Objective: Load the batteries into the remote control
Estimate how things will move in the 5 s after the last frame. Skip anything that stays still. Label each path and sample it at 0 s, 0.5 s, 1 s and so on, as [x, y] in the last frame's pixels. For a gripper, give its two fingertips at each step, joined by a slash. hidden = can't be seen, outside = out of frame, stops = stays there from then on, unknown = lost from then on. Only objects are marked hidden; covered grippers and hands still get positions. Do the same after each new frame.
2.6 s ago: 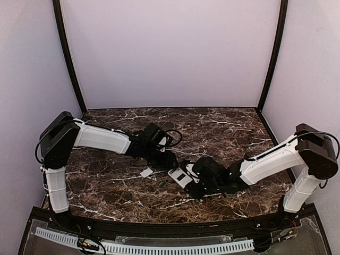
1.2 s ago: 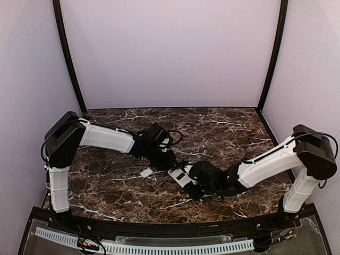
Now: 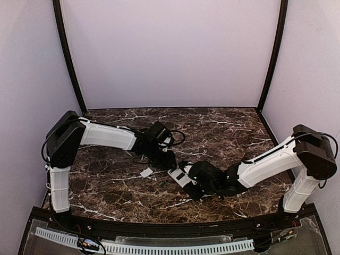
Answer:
white remote control: [182, 178] [182, 179] [182, 180] [182, 180] [182, 181] [182, 181] [183, 182] [187, 182] [191, 181] [195, 180] [197, 179]
small dark battery: [173, 171] hidden hidden hidden hidden [172, 174] [173, 174] [177, 174] [182, 173] [186, 171] [187, 171]
left gripper: [172, 169]/[176, 167] [171, 170]/[175, 167] [171, 172]/[174, 169] [171, 174]/[174, 172] [170, 168]/[174, 165] [170, 158]/[174, 154] [161, 153]/[165, 149] [157, 182]/[161, 178] [161, 186]/[166, 182] [163, 184]/[168, 180] [161, 183]/[165, 180]
right gripper: [184, 189]/[192, 180] [184, 189]/[192, 181] [184, 189]/[193, 181] [184, 190]/[193, 182] [185, 191]/[193, 183] [185, 191]/[194, 183] [187, 191]/[195, 183] [191, 192]/[199, 184] [194, 191]/[203, 183] [198, 189]/[206, 181] [199, 189]/[207, 181]

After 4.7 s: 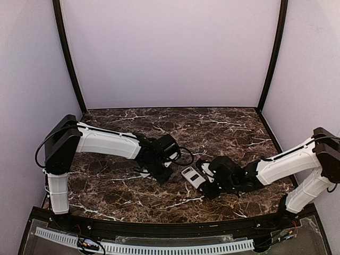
white remote control: [197, 179] [197, 179] [197, 179] [198, 180] [198, 180] [197, 182] [197, 182] [197, 183] [196, 184] [194, 185] [191, 186]
small dark battery: [187, 171] [187, 171] [188, 171] [188, 172] [188, 173] [188, 174] [188, 174] [187, 175] [186, 176] [184, 177] [181, 179]
left gripper: [163, 184]/[167, 181] [159, 182]/[163, 179] [153, 182]/[157, 178] [146, 182]/[152, 180] [141, 185]/[149, 184] [143, 180]/[150, 180] [144, 181]/[152, 182] [144, 183]/[152, 184] [146, 184]/[153, 185] [161, 182]/[165, 181] [173, 181]/[176, 178]
right gripper: [199, 189]/[207, 181] [199, 189]/[208, 181] [200, 189]/[208, 181] [200, 189]/[209, 181] [201, 190]/[209, 182] [200, 191]/[209, 183] [201, 192]/[209, 184] [201, 192]/[209, 184] [200, 194]/[209, 185] [198, 195]/[207, 187] [195, 197]/[204, 188]

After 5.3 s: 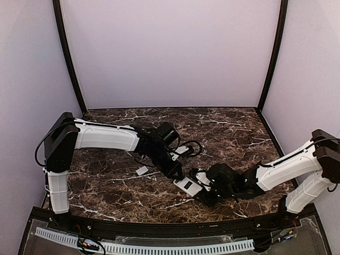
white remote control: [190, 188] [190, 188] [190, 188] [190, 188] [189, 188] [188, 190] [186, 193] stops
small dark battery: [179, 180] hidden hidden hidden [178, 180] [176, 184] [175, 187] stops
small dark battery: [178, 180] [178, 181] [178, 181] [178, 182] [178, 181] [177, 185] [176, 188] stops
left gripper: [178, 180]/[181, 178] [177, 182]/[181, 180] [177, 182]/[181, 180] [177, 183]/[181, 181] [177, 179]/[181, 177] [172, 186]/[176, 183] [169, 192]/[172, 190] [170, 192]/[174, 189] stops

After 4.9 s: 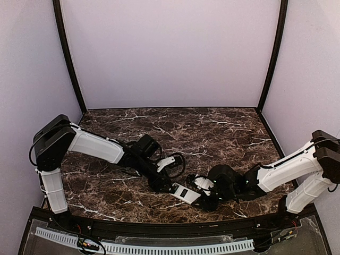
white battery cover: [142, 171] [142, 171] [142, 171] [142, 171] [142, 171] [142, 171] [142, 171] [143, 170] [147, 167] [157, 162] [166, 170]
left gripper: [173, 192]/[176, 189] [173, 192]/[176, 189] [173, 192]/[177, 189] [174, 191]/[177, 189] [172, 183]/[176, 181] [158, 170]/[163, 167] [140, 175]/[147, 171] [140, 175]/[146, 171] [144, 172]/[148, 168] [154, 167]/[157, 163] [160, 174]/[164, 170]
right gripper: [192, 204]/[200, 194] [192, 204]/[200, 194] [192, 204]/[200, 195] [192, 205]/[200, 195] [192, 205]/[200, 195] [192, 204]/[200, 194] [191, 203]/[199, 193] [191, 205]/[199, 193] [196, 202]/[193, 189] [195, 189]/[192, 173] [187, 181]/[187, 162]

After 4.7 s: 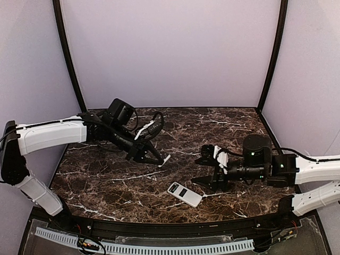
white battery cover: [165, 160] [167, 173] [170, 180] [171, 185] [172, 176] [174, 167] [171, 164] [171, 172] [170, 179] [169, 183] [168, 185]
left gripper: [160, 164]/[163, 161] [162, 177]/[165, 174] [164, 183]/[167, 180] [165, 187]/[168, 184] [158, 172]/[161, 161] [151, 159]/[146, 137] [159, 171]/[162, 148] [157, 186]/[162, 156] [160, 193]/[162, 165] [166, 198]/[167, 172] [169, 200]/[173, 176]
right gripper: [191, 181]/[194, 162] [185, 181]/[185, 165] [180, 181]/[180, 171] [178, 184]/[178, 178] [179, 177]/[180, 173] [179, 168]/[180, 165] [176, 165]/[176, 162] [176, 172]/[176, 169] [175, 178]/[175, 175] [174, 181]/[174, 179] [173, 183]/[173, 180]

